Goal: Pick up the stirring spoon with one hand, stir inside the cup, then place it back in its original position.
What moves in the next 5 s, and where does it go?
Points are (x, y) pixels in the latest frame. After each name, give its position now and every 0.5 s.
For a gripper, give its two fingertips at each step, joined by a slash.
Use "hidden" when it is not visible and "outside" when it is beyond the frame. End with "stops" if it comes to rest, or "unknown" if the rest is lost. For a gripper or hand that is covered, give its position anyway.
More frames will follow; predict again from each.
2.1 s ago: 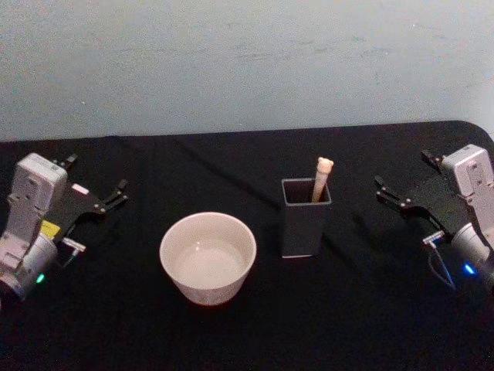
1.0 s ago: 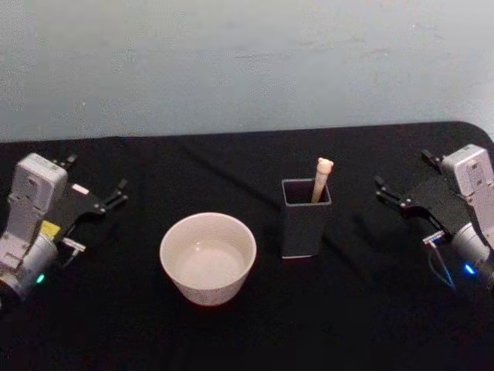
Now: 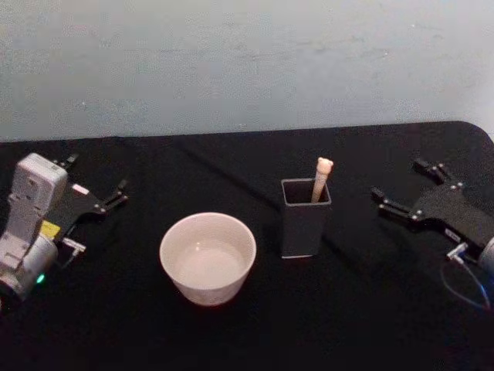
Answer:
metal spoon with beige bear handle: (315, 202) (315, 202) (315, 202) (315, 202) (315, 202) (315, 202) (316, 202) (316, 197) (316, 175) (315, 152) (283, 138)
robot's right gripper: (379, 191)/(420, 163) (341, 192)/(378, 163) (318, 182)/(354, 157) (307, 180)/(342, 156) (308, 180)/(343, 156) (312, 176)/(338, 158) (322, 170)/(331, 164) (323, 170)/(331, 165) (324, 159)/(332, 154) (330, 115)/(338, 110) (298, 101)/(307, 96)

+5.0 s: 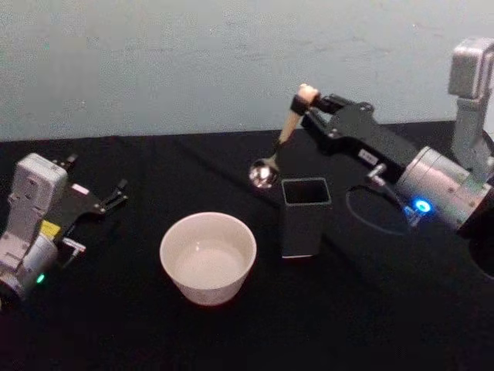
metal spoon with beige bear handle: (283, 138) (240, 195) (219, 237) (202, 246) (203, 224) (213, 216) (235, 232) (208, 249) (190, 229) (215, 208) (233, 234)
robot's right gripper: (298, 101)/(307, 96) (241, 166)/(249, 158) (221, 208)/(228, 198) (196, 224)/(202, 214) (188, 197)/(195, 188) (218, 176)/(225, 168) (235, 203)/(242, 194) (206, 220)/(212, 211) (186, 196)/(194, 188) (215, 176)/(222, 168) (232, 201)/(239, 193)

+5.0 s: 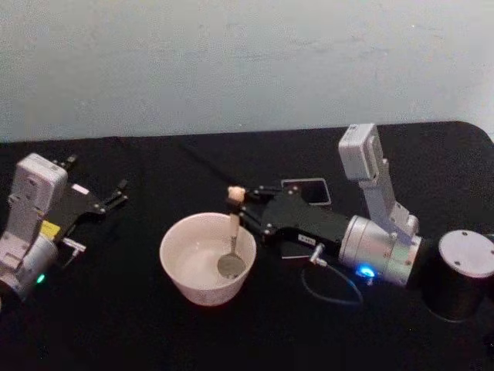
metal spoon with beige bear handle: (233, 234) (203, 241) (192, 227) (218, 219) (227, 240) (210, 227) (203, 212) (221, 208) (240, 198) (279, 153) (317, 133)
robot's right gripper: (232, 201)/(239, 193) (201, 221)/(207, 212) (187, 190)/(194, 182) (221, 180)/(229, 173) (225, 223)/(232, 213) (187, 222)/(194, 212) (200, 180)/(208, 172) (229, 183)/(236, 175) (241, 163)/(249, 157) (290, 111)/(298, 108) (341, 88)/(349, 85)

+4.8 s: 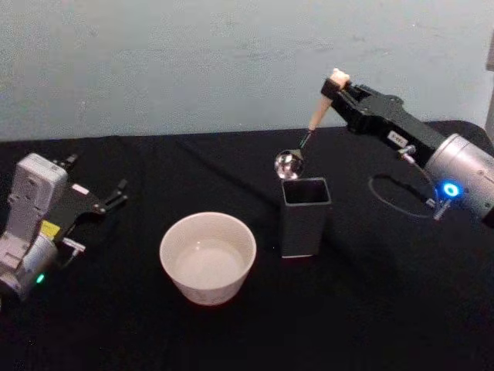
metal spoon with beige bear handle: (312, 125) (325, 144) (317, 168) (316, 187) (314, 198) (313, 201) stops
robot's right gripper: (331, 85)/(339, 83) (341, 103)/(349, 100) (328, 131)/(336, 127) (324, 153)/(332, 149) (319, 165)/(327, 161) (316, 171)/(324, 167) (316, 171)/(324, 167) (308, 173)/(329, 162) (302, 177)/(337, 159) (334, 110)/(379, 96) (359, 158)/(407, 143)

